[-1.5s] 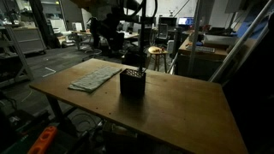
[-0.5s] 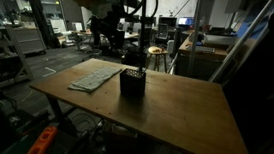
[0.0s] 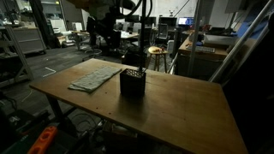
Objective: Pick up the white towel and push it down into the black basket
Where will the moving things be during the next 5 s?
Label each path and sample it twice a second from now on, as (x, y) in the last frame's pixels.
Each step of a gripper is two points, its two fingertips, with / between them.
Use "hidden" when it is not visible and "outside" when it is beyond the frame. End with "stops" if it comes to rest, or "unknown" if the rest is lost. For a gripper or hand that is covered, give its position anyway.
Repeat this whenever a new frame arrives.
gripper: (109, 56)/(94, 47) (108, 48)/(92, 41) (110, 40)/(95, 36) (101, 33)/(87, 32) (106, 33)/(93, 32) (110, 48)/(98, 46) (106, 59)/(95, 56) (107, 68)/(96, 66) (111, 72)/(100, 71) (112, 75)/(101, 74) (109, 75)/(99, 74)

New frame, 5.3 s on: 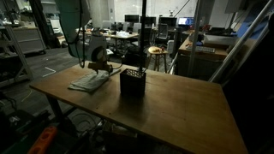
white towel: (95, 79) (95, 79) (94, 79) (93, 79) (94, 81) (96, 81) (102, 77) (119, 68) (126, 68) (129, 71) (131, 76)
gripper: (109, 75)/(98, 74) (109, 75)/(98, 74) (107, 75)/(96, 74) (103, 75)/(98, 75) (102, 75)/(101, 75) (103, 73)/(102, 73) (105, 64)/(104, 64) (119, 56)/(118, 56) (133, 56)/(132, 55) (132, 58)/(131, 58) (137, 64)/(135, 64)

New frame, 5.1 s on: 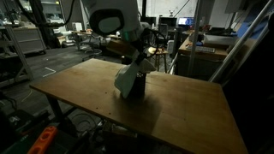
white towel: (131, 77) (130, 79) (131, 79) (130, 80) (130, 81) (129, 82) (129, 81) (127, 81) (127, 82) (127, 83) (128, 81)
gripper: (138, 65)/(136, 65) (142, 69)/(141, 69) (141, 67)/(139, 67) (133, 70)/(132, 70) (133, 71)/(132, 71) (141, 72)/(139, 71) (136, 71)/(134, 71) (129, 71)/(128, 71) (129, 72)/(128, 72) (130, 74)/(128, 74) (134, 69)/(133, 69)

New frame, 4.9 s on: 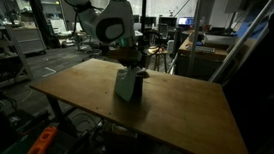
white towel: (128, 83) (130, 77) (129, 78) (129, 80) (128, 81) (127, 82) (125, 82) (124, 81) (123, 80) (123, 80) (120, 80)
black basket: (130, 84) (131, 84) (131, 84) (131, 84) (130, 84) (130, 84) (129, 84) (128, 83) (127, 82) (126, 80) (125, 80)
gripper: (132, 72)/(131, 72) (135, 62)/(134, 62) (134, 63)/(133, 63) (137, 66)/(135, 66) (134, 70)/(132, 70) (129, 73)/(127, 73) (127, 74)/(126, 74) (127, 71)/(126, 71) (126, 71)/(125, 71) (125, 74)/(123, 74) (123, 76)/(122, 76)

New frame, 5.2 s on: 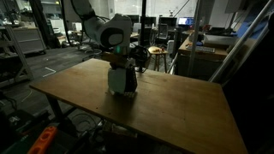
gripper: (120, 78)/(119, 78) (117, 83)/(116, 82) (119, 83)/(118, 83) (123, 79)/(121, 79) (125, 79)/(118, 75) (127, 81)/(117, 74) (129, 80)/(118, 73) (131, 77)/(120, 70) (131, 79)/(120, 71) (122, 83)/(113, 72) (118, 85)/(110, 74)

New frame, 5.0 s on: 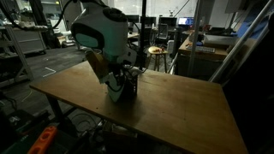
white towel: (119, 83) (119, 83) (119, 83) (119, 83) (119, 83) (120, 82) (120, 82) (120, 80) (120, 79) (120, 78) (120, 77)
gripper: (118, 85)/(110, 74) (121, 91)/(111, 80) (120, 96)/(110, 85) (121, 97)/(111, 87) (118, 98)/(110, 90) (113, 94)/(111, 92) (113, 93)/(112, 93) (114, 91)/(114, 90) (115, 89)/(115, 88) (119, 83)/(118, 82) (119, 79)/(118, 78)

